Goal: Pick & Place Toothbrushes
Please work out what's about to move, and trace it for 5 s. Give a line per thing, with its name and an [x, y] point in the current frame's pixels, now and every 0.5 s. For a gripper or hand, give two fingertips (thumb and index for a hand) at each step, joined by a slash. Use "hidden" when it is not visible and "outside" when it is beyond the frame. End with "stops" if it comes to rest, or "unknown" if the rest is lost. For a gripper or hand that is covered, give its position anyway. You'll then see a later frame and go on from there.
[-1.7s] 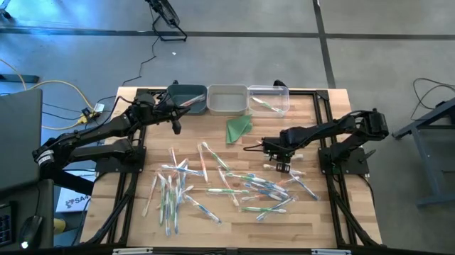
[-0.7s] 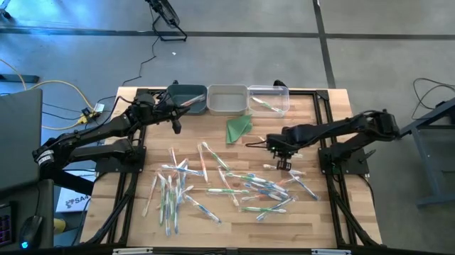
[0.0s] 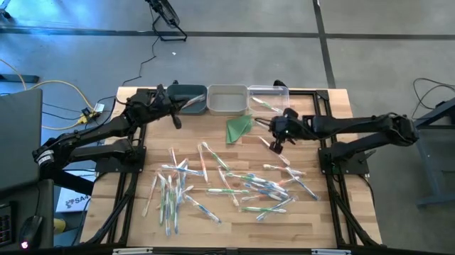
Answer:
pale wrapped toothbrush: [274, 129] [270, 114] [267, 98] [266, 93] [267, 95] [268, 98] [269, 100] stops
human hand: outside outside outside [301, 251]/[303, 245] [304, 249]/[302, 240] [306, 246]/[301, 235] [306, 244]/[299, 232] [301, 245]/[295, 234] [296, 248]/[289, 241] [294, 252]/[288, 245] outside
robot's right gripper: [269, 130]/[269, 130] [264, 106]/[264, 106] [262, 91]/[262, 91] [263, 89]/[263, 89] [268, 98]/[268, 98] [270, 101]/[270, 101] [268, 99]/[268, 99] [267, 97]/[268, 91] [261, 94]/[262, 90] [259, 99]/[260, 99] [255, 115]/[255, 115]

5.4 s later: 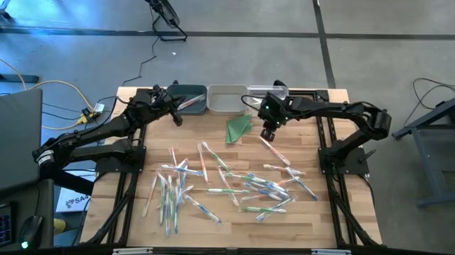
robot's right gripper: [263, 128]/[264, 128] [266, 138]/[266, 138] [272, 139]/[272, 139] [272, 138]/[272, 138] [272, 137]/[274, 135] [271, 139]/[275, 133] [272, 139]/[275, 134] [272, 143]/[275, 138] [275, 144]/[279, 139] [276, 147]/[279, 142] [273, 149]/[276, 145]

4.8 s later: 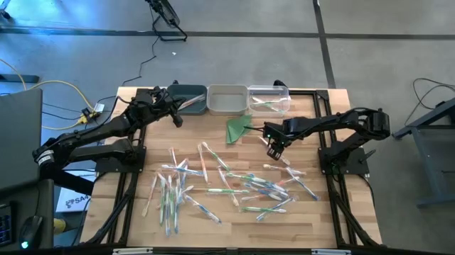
orange wrapped toothbrush: [274, 151] [274, 151] [276, 151] [278, 149] [279, 148] [277, 145] [274, 142] [271, 139] [268, 137] [264, 135] [261, 133]
robot's right gripper: [275, 147]/[279, 142] [271, 149]/[275, 145] [275, 151]/[278, 147] [275, 149]/[277, 147] [275, 149]/[276, 148] [273, 146]/[274, 145] [273, 140]/[273, 140] [272, 139]/[272, 139] [267, 135]/[267, 135] [266, 135]/[266, 135] [262, 134]/[262, 134]

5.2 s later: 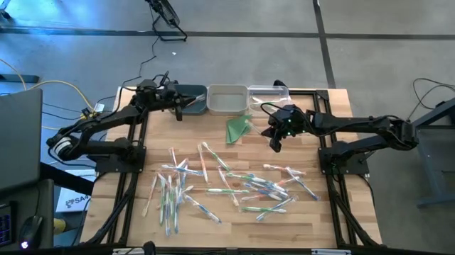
orange wrapped toothbrush: [260, 133] [260, 133] [260, 133] [258, 133] [252, 125] [246, 119] [242, 118] stops
robot's left gripper: [196, 98]/[196, 98] [196, 96]/[196, 96] [195, 94]/[196, 96] [195, 93]/[197, 97] [199, 95]/[200, 100] [208, 105]/[208, 111] [224, 108]/[223, 114] [225, 108]/[225, 114] [226, 109]/[225, 115] [226, 109]/[225, 115] [228, 113]/[227, 119]
robot's right gripper: [261, 134]/[262, 134] [261, 134]/[261, 134] [261, 134]/[261, 134] [261, 134]/[261, 134] [252, 125]/[252, 125] [247, 117]/[247, 117] [242, 117]/[242, 117] stops

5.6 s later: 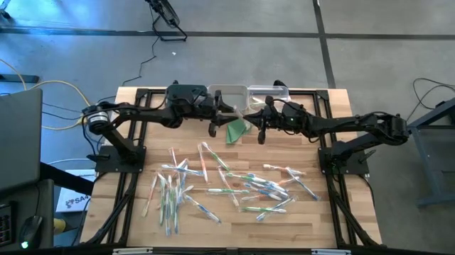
orange wrapped toothbrush: [242, 117] [242, 117] [242, 118] [241, 118] [240, 120] [223, 112] [203, 107] [187, 104] stops
robot's left gripper: [239, 112]/[238, 118] [240, 113]/[240, 118] [240, 115]/[240, 115] [240, 115]/[240, 116] [238, 115]/[238, 115] [223, 98]/[223, 99] [197, 81]/[197, 82] [184, 84]/[185, 85] [186, 90]/[186, 90] [185, 86]/[191, 90] [191, 86]/[196, 91]
robot's right gripper: [243, 117]/[243, 117] [243, 117]/[243, 117] [243, 118]/[243, 117] [243, 120]/[244, 116] [252, 125]/[254, 115] [261, 122]/[265, 115] stops

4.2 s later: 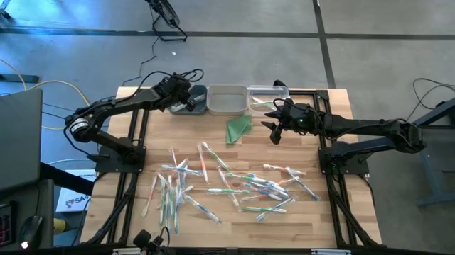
robot's left gripper: [185, 90]/[188, 92] [187, 84]/[192, 88] [196, 90]/[199, 93] [206, 96]/[206, 96] [213, 97]/[213, 97] [213, 108]/[213, 108] [207, 104]/[207, 104] stops

